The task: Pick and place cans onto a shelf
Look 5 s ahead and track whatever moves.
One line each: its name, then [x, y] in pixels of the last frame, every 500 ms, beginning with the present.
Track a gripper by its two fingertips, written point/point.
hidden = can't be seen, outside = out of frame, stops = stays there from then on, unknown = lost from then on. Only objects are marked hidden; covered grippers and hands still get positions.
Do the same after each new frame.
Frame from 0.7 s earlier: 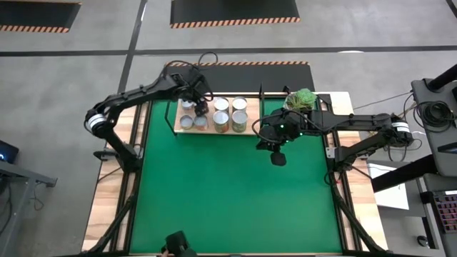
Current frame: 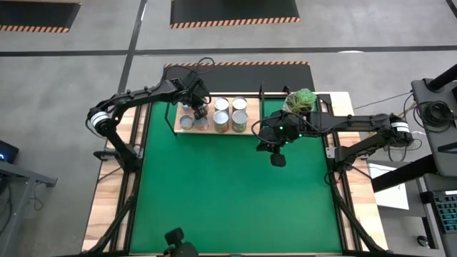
robot's left gripper: [202, 102]/[202, 102] [203, 106]/[203, 106] [203, 109]/[203, 109] [204, 104]/[204, 104] [208, 155]/[208, 155] [185, 157]/[185, 157] [174, 159]/[174, 159] [178, 162]/[178, 162] stops
robot's right gripper: [255, 149]/[255, 148] [254, 148]/[254, 148] [254, 149]/[254, 148] [253, 148]/[253, 148] [264, 155]/[264, 154] [291, 152]/[291, 152] [298, 145]/[298, 144] [293, 148]/[293, 148] stops

